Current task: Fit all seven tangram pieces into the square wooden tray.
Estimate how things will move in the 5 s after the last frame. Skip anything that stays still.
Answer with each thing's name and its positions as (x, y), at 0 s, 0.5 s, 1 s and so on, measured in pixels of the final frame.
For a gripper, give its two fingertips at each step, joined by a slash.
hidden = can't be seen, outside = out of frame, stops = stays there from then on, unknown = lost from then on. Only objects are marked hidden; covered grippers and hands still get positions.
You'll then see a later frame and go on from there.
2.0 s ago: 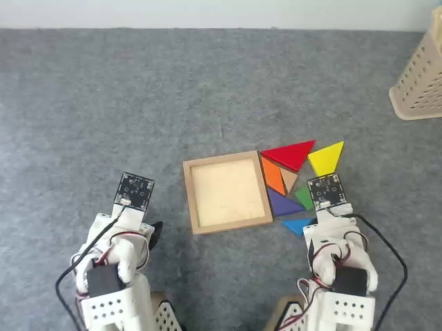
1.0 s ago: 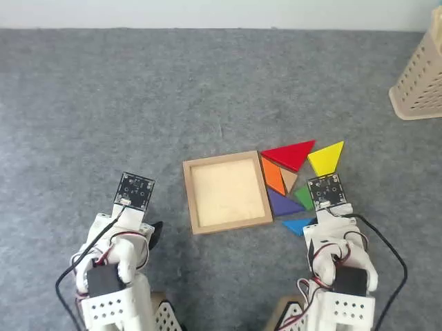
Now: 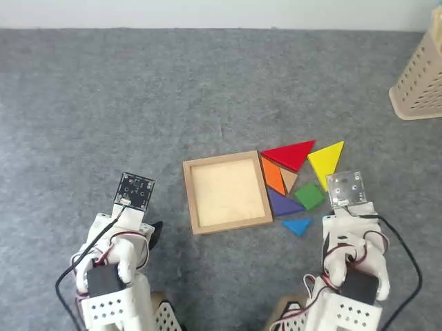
large yellow triangle: (326, 163) (326, 163) (326, 163) (326, 163) (329, 162) (331, 161) (333, 158) (335, 154) (336, 150) stops
right gripper: (331, 218)/(342, 217) (325, 188)/(337, 186) (309, 158)/(325, 155) (307, 158)/(330, 156) (311, 158)/(334, 156) (314, 157)/(339, 156) (318, 154)/(343, 153) (321, 146)/(347, 145) (325, 137)/(350, 137) (322, 138)/(349, 137) (320, 138)/(347, 137)

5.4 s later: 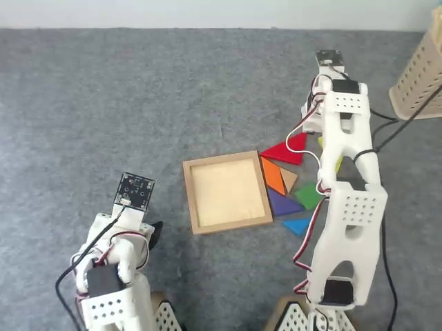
large yellow triangle: (336, 150) (336, 150) (334, 152) (337, 162) (340, 175) stops
right gripper: (318, 139)/(346, 137) (319, 142)/(347, 142) (321, 145)/(346, 144) (321, 160)/(347, 157) (318, 177)/(345, 170) (319, 183)/(347, 171) (322, 185)/(349, 169) (316, 180)/(346, 166) (316, 179)/(346, 165) (319, 179)/(346, 165) (322, 179)/(347, 165)

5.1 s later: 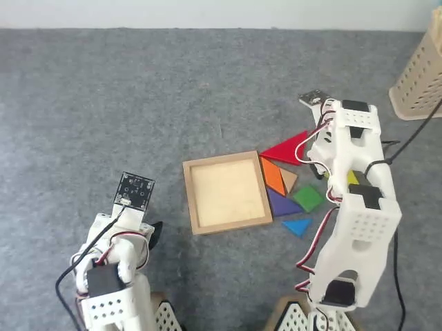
large yellow triangle: (343, 174) (297, 176) (252, 177) (224, 179) (220, 182) (220, 182) (220, 176) (224, 173) (228, 174) stops
right gripper: (323, 179)/(347, 165) (284, 183)/(303, 167) (246, 187)/(258, 168) (224, 183)/(234, 164) (227, 170)/(242, 153) (232, 181)/(245, 169) (236, 179)/(249, 169) (255, 169)/(268, 161) (285, 161)/(299, 155) (285, 147)/(306, 149) (285, 143)/(311, 152)

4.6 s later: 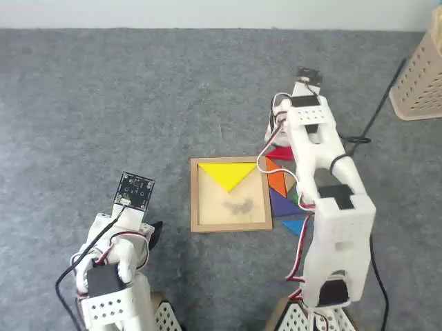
large red triangle: (293, 148) (298, 153) (320, 175) (323, 180) (323, 181) (322, 181) (321, 181) (321, 176) (320, 174) (318, 172) (317, 170)
small tan triangle: (290, 179) (290, 179) (291, 185) (291, 188) stops
right gripper: (283, 143)/(307, 148) (286, 143)/(312, 153) (310, 168)/(337, 175) (317, 170)/(346, 176) (320, 166)/(349, 171) (315, 169)/(344, 175) (304, 177)/(332, 183) (308, 168)/(332, 181) (311, 163)/(332, 180) (315, 160)/(333, 179) (325, 162)/(344, 180)

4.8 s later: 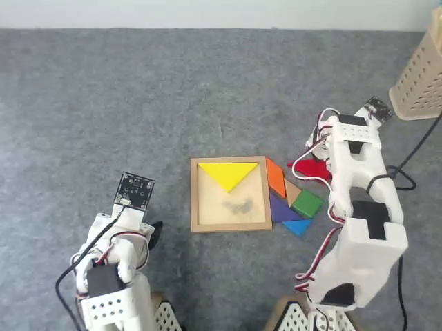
large red triangle: (316, 170) (319, 171) (317, 170) (320, 167) (330, 165) (345, 171) (348, 172) (337, 174) (319, 178) (308, 183) (307, 186)
purple triangle: (282, 211) (282, 211) (282, 211) (282, 211) (282, 211) (282, 211) (282, 211) (281, 212) (281, 215) (282, 219) (282, 221)
green square: (307, 203) (307, 203) (307, 203) (307, 203) (307, 203) (307, 203) (307, 203) (306, 205) (304, 208) (304, 211) (303, 212)
small blue triangle: (298, 226) (298, 226) (298, 226) (298, 226) (298, 226) (298, 226) (298, 226) (298, 228) (298, 231) (298, 235) (298, 237)
right gripper: (317, 160)/(335, 179) (328, 164)/(349, 180) (307, 165)/(331, 179) (308, 162)/(332, 175) (321, 159)/(345, 172) (335, 166)/(362, 172) (334, 170)/(366, 176) (322, 175)/(355, 176) (306, 180)/(339, 174) (299, 181)/(327, 174) (297, 184)/(324, 176)

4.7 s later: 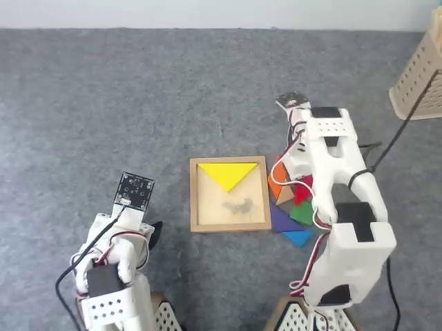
large red triangle: (304, 185) (308, 187) (313, 188) (315, 189) (317, 190) (321, 189) (322, 191) (323, 192) (325, 192) (327, 191) (325, 188)
right gripper: (296, 182)/(323, 174) (299, 186)/(326, 177) (302, 190)/(329, 180) (304, 191)/(331, 182) (306, 194)/(332, 186) (308, 193)/(336, 187) (310, 197)/(336, 190) (311, 199)/(337, 192) (313, 198)/(339, 191) (315, 194)/(339, 186) (312, 188)/(335, 177)

